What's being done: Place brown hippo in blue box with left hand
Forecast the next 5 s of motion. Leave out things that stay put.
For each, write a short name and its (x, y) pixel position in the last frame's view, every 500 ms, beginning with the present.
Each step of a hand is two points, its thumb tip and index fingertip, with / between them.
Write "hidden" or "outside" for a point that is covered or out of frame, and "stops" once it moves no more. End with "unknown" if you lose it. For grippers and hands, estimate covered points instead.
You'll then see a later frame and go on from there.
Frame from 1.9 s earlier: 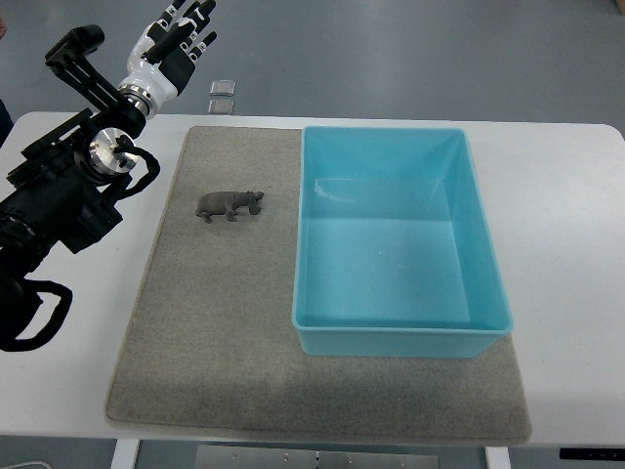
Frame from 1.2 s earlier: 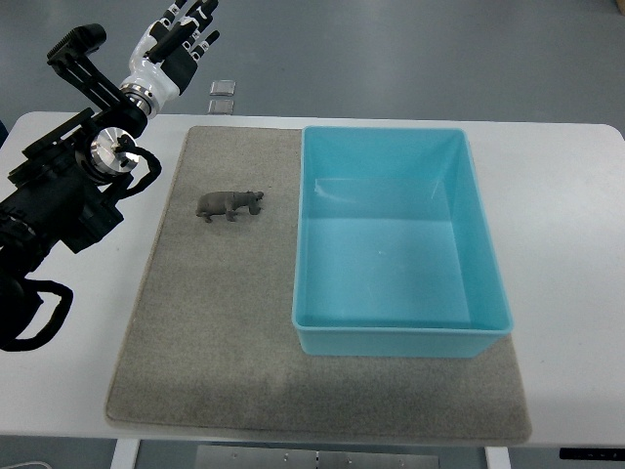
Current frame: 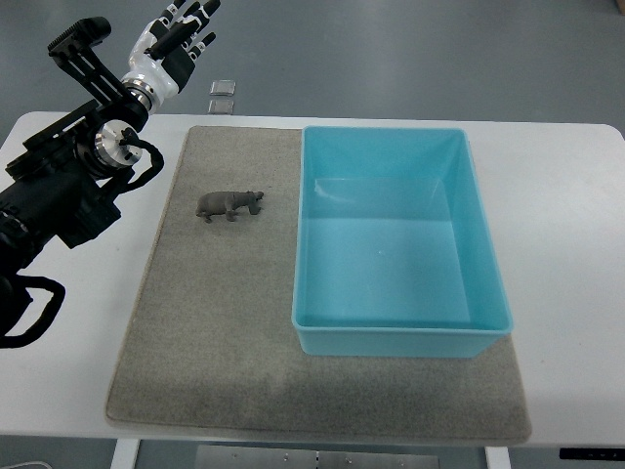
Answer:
brown toy hippo: (229, 205) (229, 205) (229, 205) (229, 205) (229, 205) (229, 205) (229, 205) (229, 206) (225, 207) (225, 201) (235, 184)
black and white robot hand: (218, 2)/(186, 0) (228, 0)/(186, 0) (255, 73)/(240, 19) (244, 148)/(266, 82) (212, 198)/(257, 142) (201, 227)/(252, 176) (208, 228)/(256, 179) (214, 230)/(259, 186) (219, 229)/(255, 197) (226, 217)/(251, 196) (239, 197)/(257, 183)

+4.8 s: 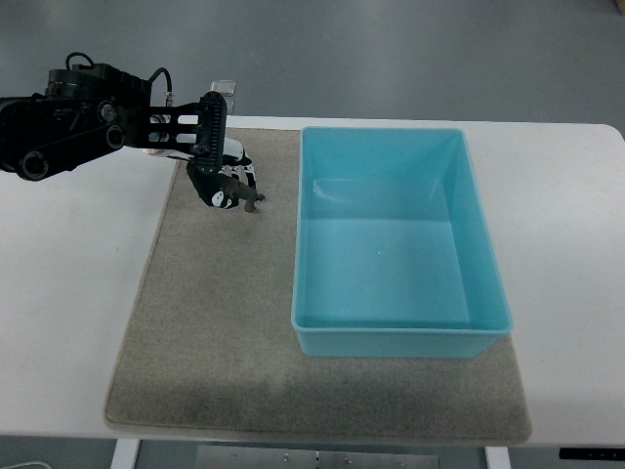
brown toy hippo: (231, 191) (240, 174) (262, 118) (308, 114) (327, 146) (337, 184) (348, 223) (350, 231) stops
black and white robot hand: (235, 204)/(254, 190) (245, 188)/(262, 173) (267, 133)/(286, 116) (312, 129)/(332, 112) (332, 146)/(358, 121) (345, 167)/(377, 131) (358, 187)/(396, 142) (329, 137)/(359, 80) (285, 81)/(286, 36) (241, 29)/(209, 0) (230, 10)/(184, 0)

